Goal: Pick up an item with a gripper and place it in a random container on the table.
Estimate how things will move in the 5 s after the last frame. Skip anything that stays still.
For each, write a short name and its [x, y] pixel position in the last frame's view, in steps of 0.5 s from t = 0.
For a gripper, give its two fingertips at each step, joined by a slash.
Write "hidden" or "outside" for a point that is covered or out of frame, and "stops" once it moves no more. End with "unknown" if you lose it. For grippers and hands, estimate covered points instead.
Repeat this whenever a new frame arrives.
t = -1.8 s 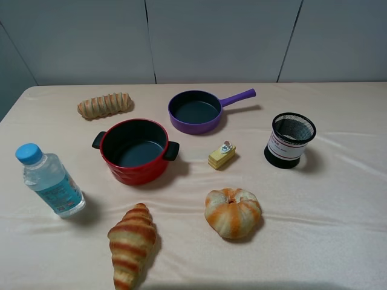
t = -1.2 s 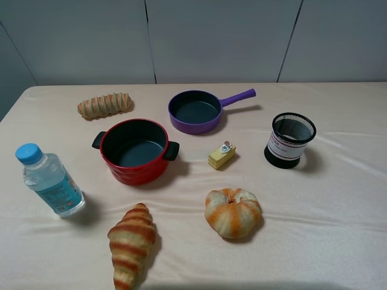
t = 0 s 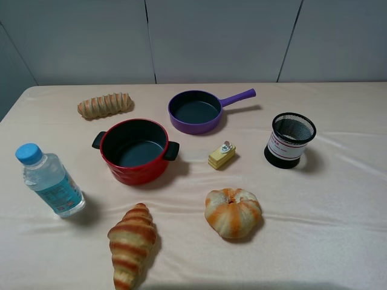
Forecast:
black robot gripper: outside outside [363, 115]/[386, 124] [313, 102]/[354, 110] [249, 85]/[310, 91] [230, 98]/[287, 106] [221, 116]/[274, 126] [214, 130]/[262, 143] [208, 139]/[253, 152] [206, 147]/[249, 161] [206, 151]/[247, 166]

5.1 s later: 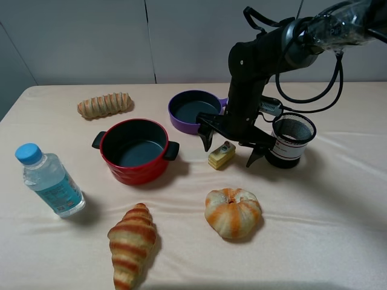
yellow layered cake slice: [222, 155] [222, 155] [223, 157] [224, 158] [224, 154] [227, 143] [234, 130] [254, 114] [273, 105] [289, 102] [299, 101]
black robot gripper: [206, 151]/[247, 167] [212, 152]/[246, 164] [217, 152]/[241, 161] [221, 153]/[235, 159] [222, 149]/[232, 154] [224, 139]/[235, 143] [231, 126]/[242, 129] [248, 110]/[261, 111] [267, 101]/[280, 101] [282, 99]/[296, 97] [293, 98]/[306, 94]

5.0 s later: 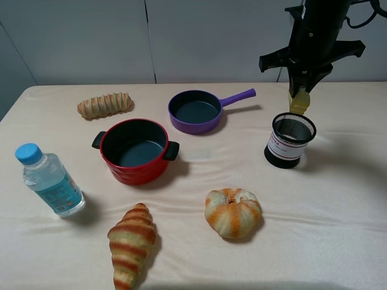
yellow layered cake slice: [299, 101] [302, 116] [303, 125] [300, 128] [294, 134] [288, 141] stops
black robot gripper: [293, 98]/[306, 94] [296, 113]/[309, 110] [297, 123]/[309, 119] [294, 120]/[313, 116] [292, 104]/[326, 98] [289, 88]/[340, 81] [306, 85]/[367, 79] [343, 98]/[384, 94] outside outside outside

